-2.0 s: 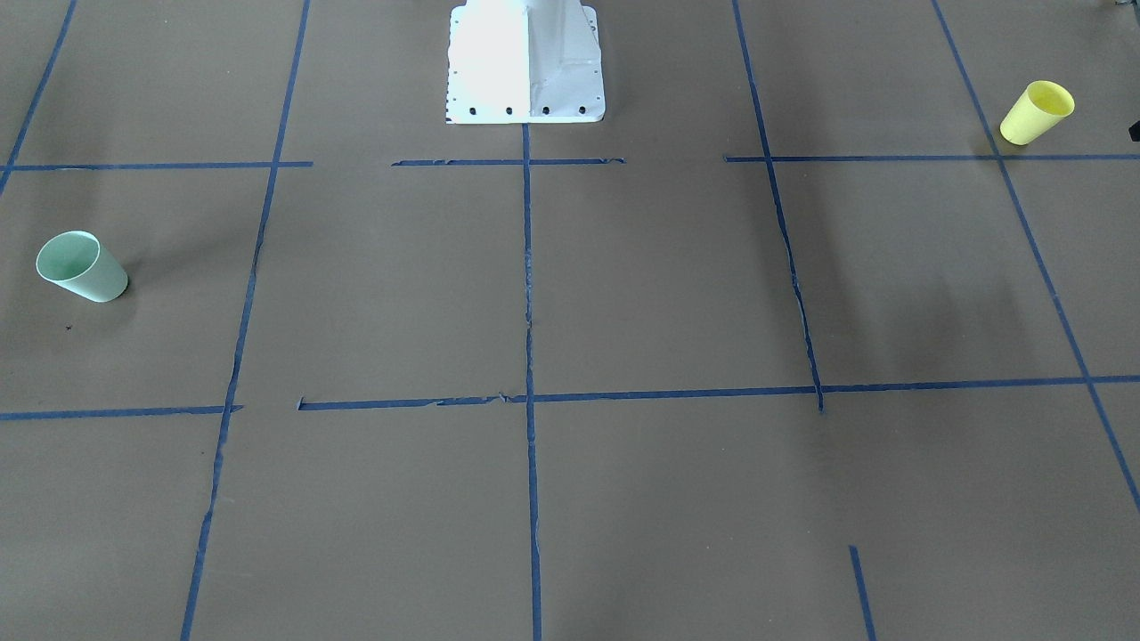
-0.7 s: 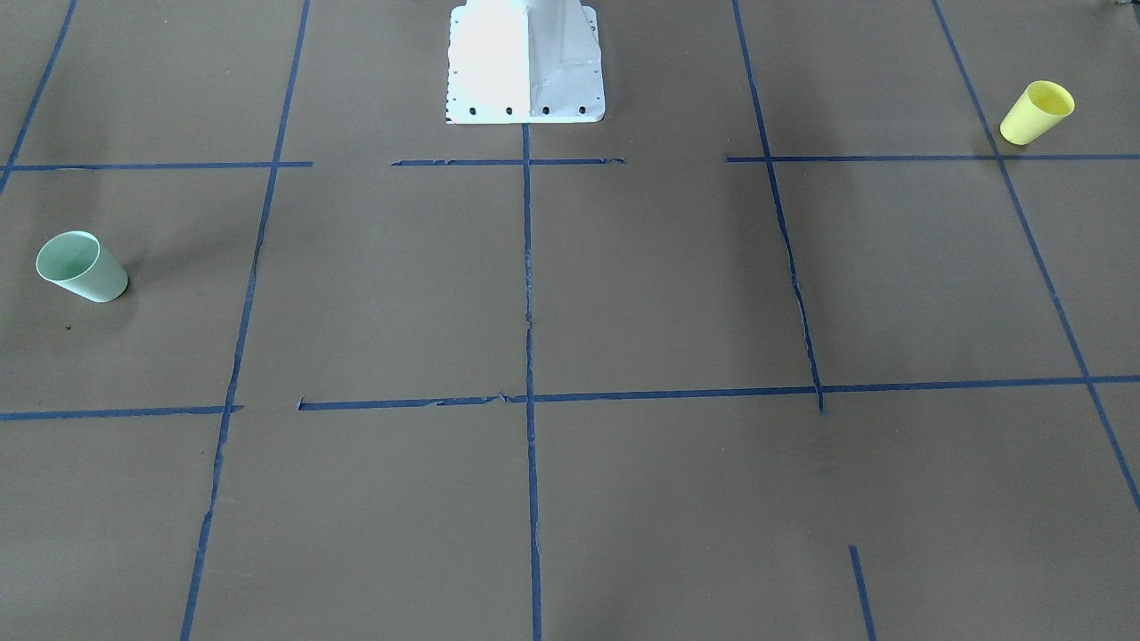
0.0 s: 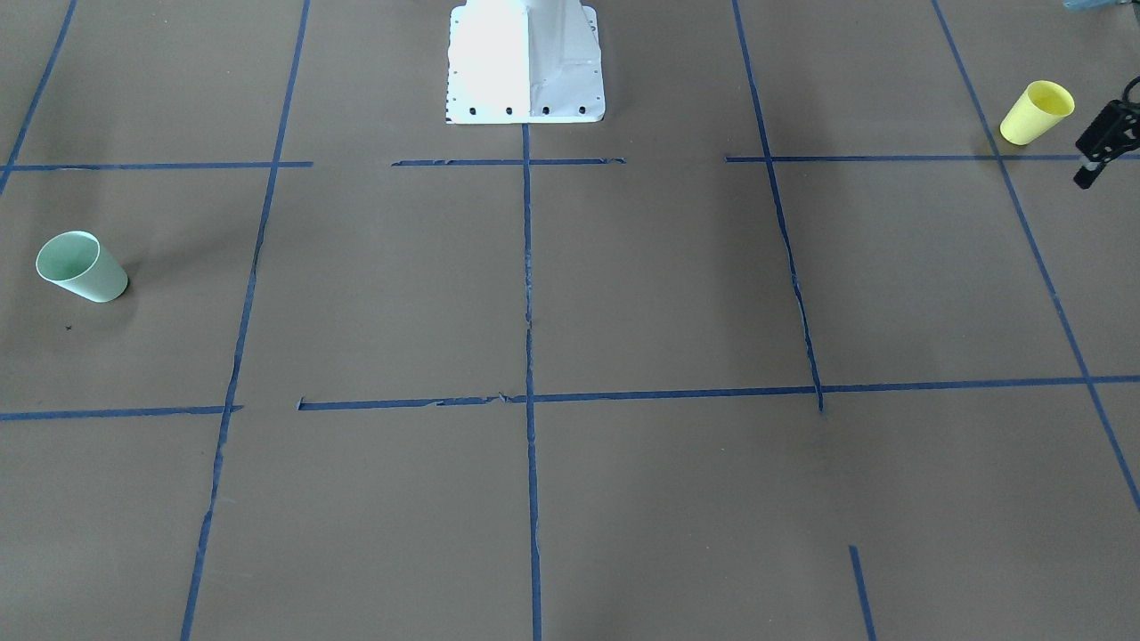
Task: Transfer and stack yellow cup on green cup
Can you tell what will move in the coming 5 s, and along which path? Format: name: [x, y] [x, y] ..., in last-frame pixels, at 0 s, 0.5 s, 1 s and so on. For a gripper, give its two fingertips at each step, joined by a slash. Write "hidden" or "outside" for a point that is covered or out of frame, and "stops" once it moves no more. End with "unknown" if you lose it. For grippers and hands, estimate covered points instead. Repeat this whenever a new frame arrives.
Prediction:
robot's left gripper: [1132, 184]/[1065, 188] [1045, 176]/[986, 197] [1035, 158]/[989, 195] [1003, 133]/[985, 177] [985, 111]/[992, 150] [994, 105]/[1005, 140] [1007, 98]/[1014, 133] [1015, 93]/[1020, 130] [1030, 91]/[1034, 128] [1037, 91]/[1039, 130] [1045, 94]/[1047, 133]

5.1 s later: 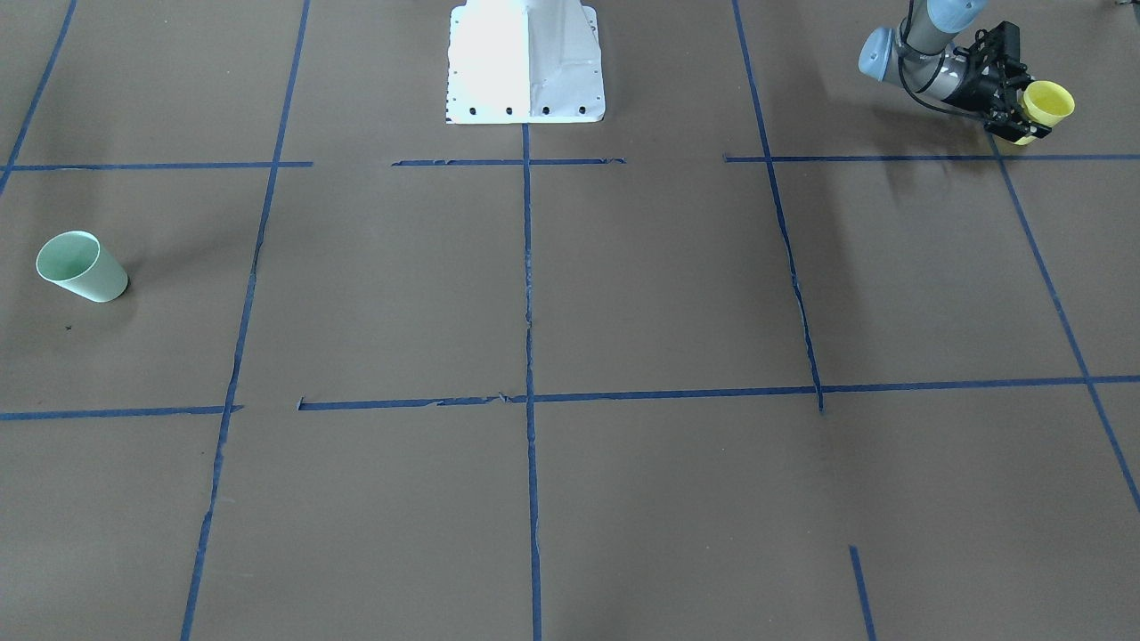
yellow cup: [1037, 112] [1038, 112] [1045, 107] [1081, 107] [1108, 107] hidden hidden [1104, 284] [949, 306] [794, 327] [680, 344]
robot's left gripper: [1047, 95]/[1048, 133] [1051, 98]/[1052, 135] [1057, 102]/[1058, 131] [1094, 93]/[1093, 123] outside/[1138, 141] outside outside outside/[1107, 340] [1029, 383]/[965, 391] [842, 400]/[774, 390] [697, 380]/[635, 366]

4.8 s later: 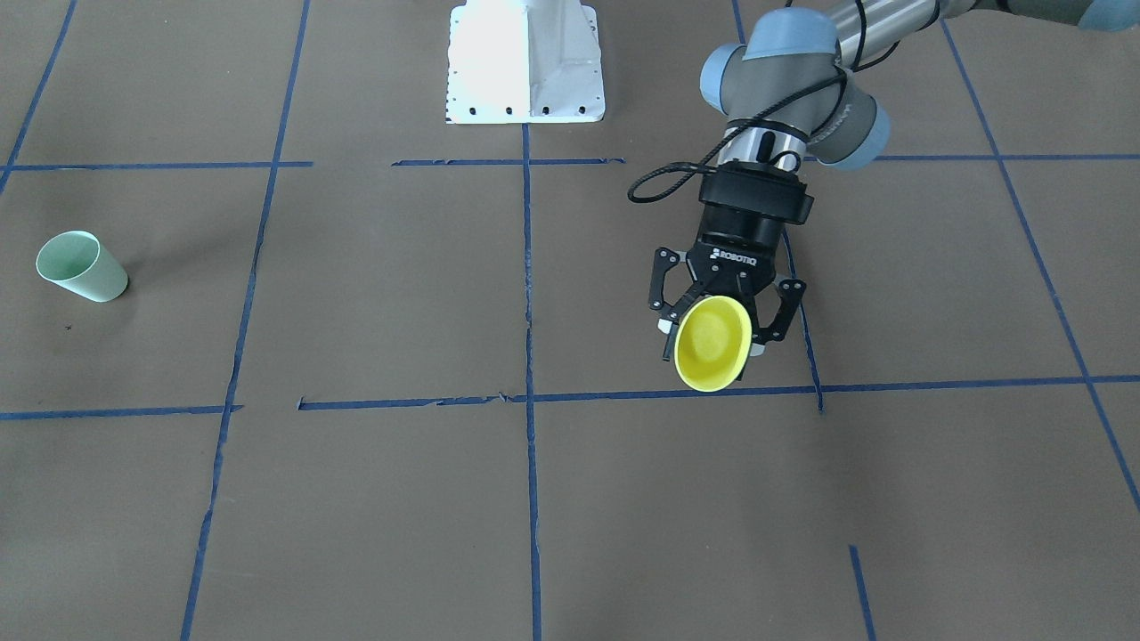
yellow cup: [714, 338] [644, 350] [574, 361] [553, 350] [534, 337] stops
robot's left gripper: [741, 383]/[677, 367] [671, 389]/[609, 381] [601, 401]/[542, 400] [560, 375]/[505, 374] stops
robot's right gripper: outside outside [120, 287]/[37, 291] [303, 346]/[209, 344] [466, 356]/[374, 353] [515, 340]/[438, 340] [513, 332]/[448, 336] [520, 330]/[459, 336] [519, 343]/[467, 349] [513, 347]/[480, 351] [518, 345]/[488, 349]

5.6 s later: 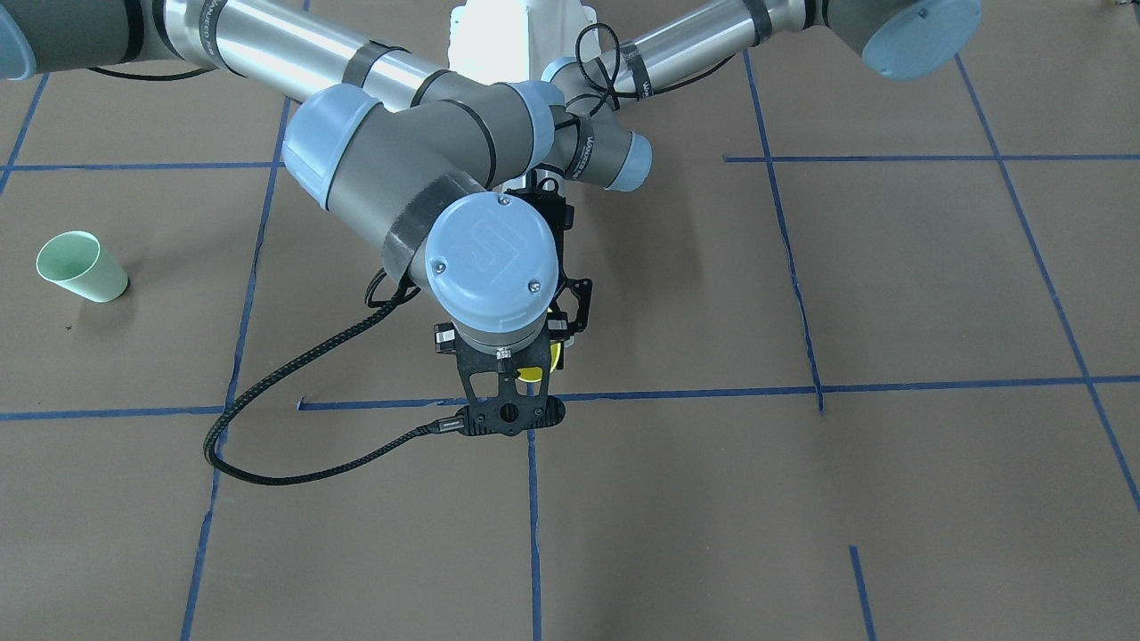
yellow cup: [533, 337] [533, 336] [534, 335] [534, 335] [543, 336] [485, 359] [375, 378] [256, 331] [137, 285] [56, 249] [21, 228]
robot's left gripper: [555, 372]/[501, 371] [556, 373]/[503, 372] [563, 361]/[488, 360] [568, 361]/[493, 361] [581, 364]/[506, 364] [590, 368]/[517, 368] [671, 411]/[589, 405] [809, 447]/[727, 429] [888, 413]/[811, 399] [906, 376]/[832, 362] [916, 359]/[844, 346]
robot's right gripper: [516, 343]/[493, 346] [507, 344]/[505, 344] [508, 343]/[506, 343] [505, 342]/[503, 342] [510, 340]/[507, 340] [478, 363]/[475, 364] [348, 395]/[345, 395] [201, 354]/[199, 354] [72, 307]/[70, 308] [0, 251]/outside outside

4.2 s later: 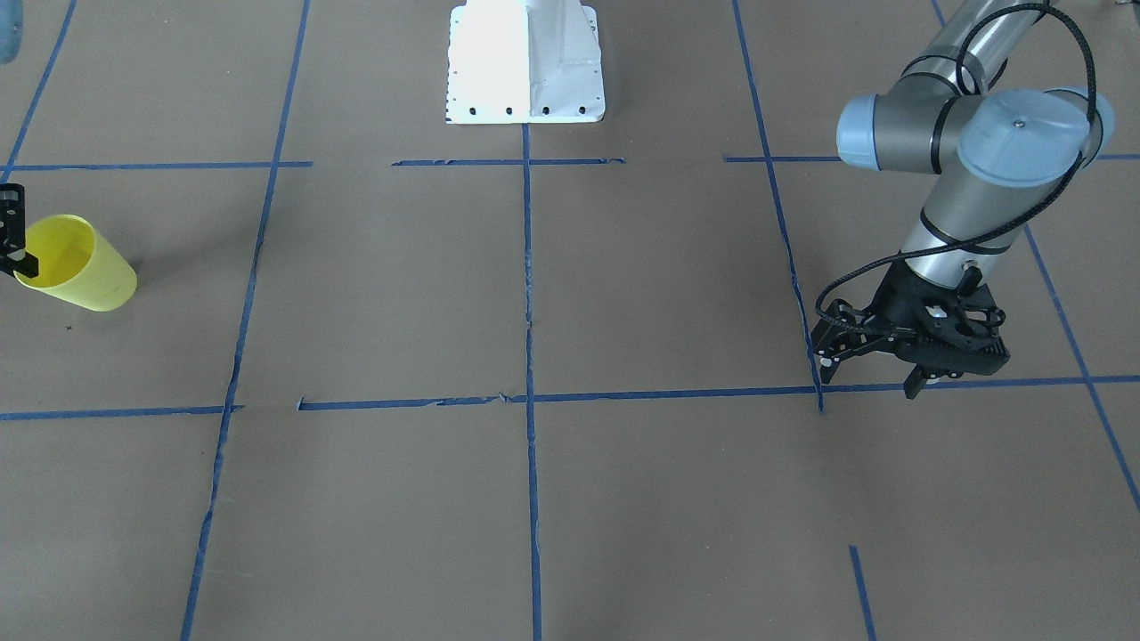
yellow cup: [78, 262] [35, 237] [26, 229] [36, 230] [46, 231] [55, 240] [64, 249] [71, 256] stops
robot's left gripper: [904, 392]/[827, 378] [912, 364]/[839, 350] [916, 358]/[844, 345] [917, 358]/[844, 345] [917, 358]/[844, 345] [916, 357]/[844, 344] [915, 357]/[843, 344] [925, 348]/[854, 332] [1075, 320]/[1002, 298] outside/[1136, 241] outside
robot's right gripper: [34, 277]/[31, 278] outside outside outside [4, 244]/[2, 245] [10, 253]/[8, 253] [31, 256]/outside outside outside outside outside

